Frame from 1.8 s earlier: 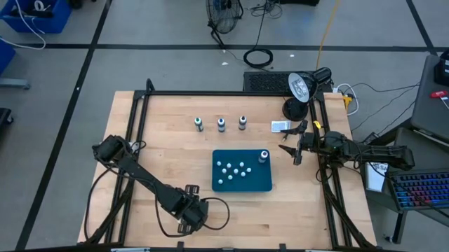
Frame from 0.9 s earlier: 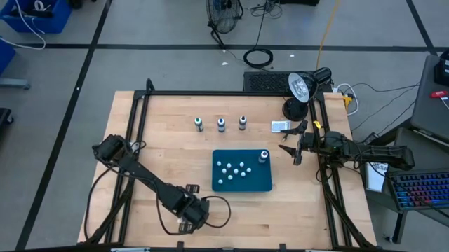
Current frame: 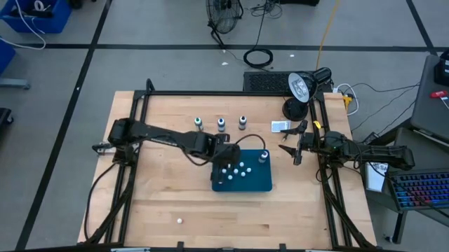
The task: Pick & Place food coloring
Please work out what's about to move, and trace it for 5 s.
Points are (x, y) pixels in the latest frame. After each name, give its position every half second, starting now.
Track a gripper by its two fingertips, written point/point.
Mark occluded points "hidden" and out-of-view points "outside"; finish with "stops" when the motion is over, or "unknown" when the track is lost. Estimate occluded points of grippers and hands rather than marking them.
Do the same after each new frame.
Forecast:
robot's left gripper: (230, 159)/(229, 162) (224, 158)/(224, 160) (225, 160)/(225, 162) (226, 160)/(225, 163) (226, 155)/(226, 165) (194, 186)/(194, 196) (186, 213)/(184, 224) (183, 218)/(181, 229) (181, 221)/(180, 227) (187, 216)/(186, 220) (217, 173)/(216, 176)

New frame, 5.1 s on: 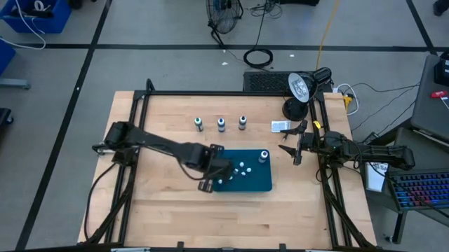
robot's left gripper: (218, 170)/(217, 173) (220, 172)/(219, 175) (220, 173)/(219, 180) (220, 167)/(219, 176) (179, 130)/(181, 139) (185, 138)/(188, 146) (179, 137)/(181, 145) (171, 139)/(172, 147) stops
robot's right gripper: (278, 144)/(281, 132) (278, 145)/(280, 132) (278, 145)/(280, 132) (278, 145)/(280, 132) (278, 145)/(280, 132) (278, 145)/(280, 132) (278, 145)/(280, 132) (278, 145)/(280, 132) (278, 142)/(281, 130) (282, 143)/(283, 130) (289, 128)/(290, 119)

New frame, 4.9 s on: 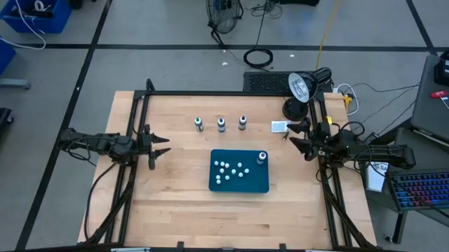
food coloring bottle: (242, 123) (242, 123) hidden hidden hidden (241, 136) hidden hidden hidden (261, 185) (261, 185)
robot's right gripper: (288, 136)/(287, 126) (263, 116)/(271, 108) (240, 118)/(248, 110) (237, 123)/(244, 115) (241, 120)/(244, 115) (238, 123)/(241, 118) (252, 166)/(255, 160) (255, 182)/(257, 176) (254, 184)/(258, 175) (249, 167)/(256, 156) (225, 121)/(229, 109)

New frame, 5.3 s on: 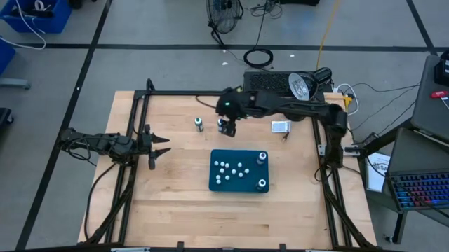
food coloring bottle: (221, 125) (221, 125) hidden hidden hidden hidden hidden hidden hidden (248, 157) (248, 157)
robot's right gripper: (220, 119)/(223, 108) (219, 124)/(222, 113) (217, 125)/(220, 115) (221, 123)/(222, 117) (242, 142)/(244, 136) (247, 155)/(248, 149) (246, 156)/(247, 151) (243, 161)/(247, 150) (213, 129)/(216, 118) (198, 117)/(200, 107) (196, 123)/(198, 113)

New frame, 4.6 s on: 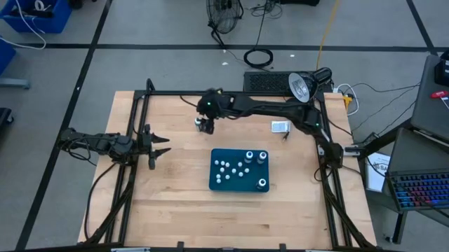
food coloring bottle: (199, 125) (199, 125) (199, 125) (196, 127) (217, 149) (239, 165) (249, 168) (256, 171) stops
robot's right gripper: (198, 118)/(201, 108) (195, 124)/(197, 114) (192, 126)/(195, 117) (193, 124)/(194, 119) (207, 146)/(207, 139) (239, 171)/(240, 165) (251, 167)/(253, 161) (249, 169)/(251, 164) (248, 173)/(253, 160) (270, 169)/(268, 156) (322, 153)/(312, 139)

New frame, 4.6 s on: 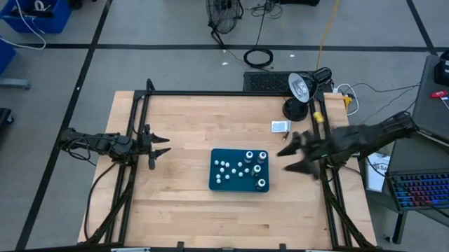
robot's right gripper: (286, 166)/(280, 153) (322, 152)/(312, 137) (299, 146)/(298, 131) (289, 156)/(287, 142) stops

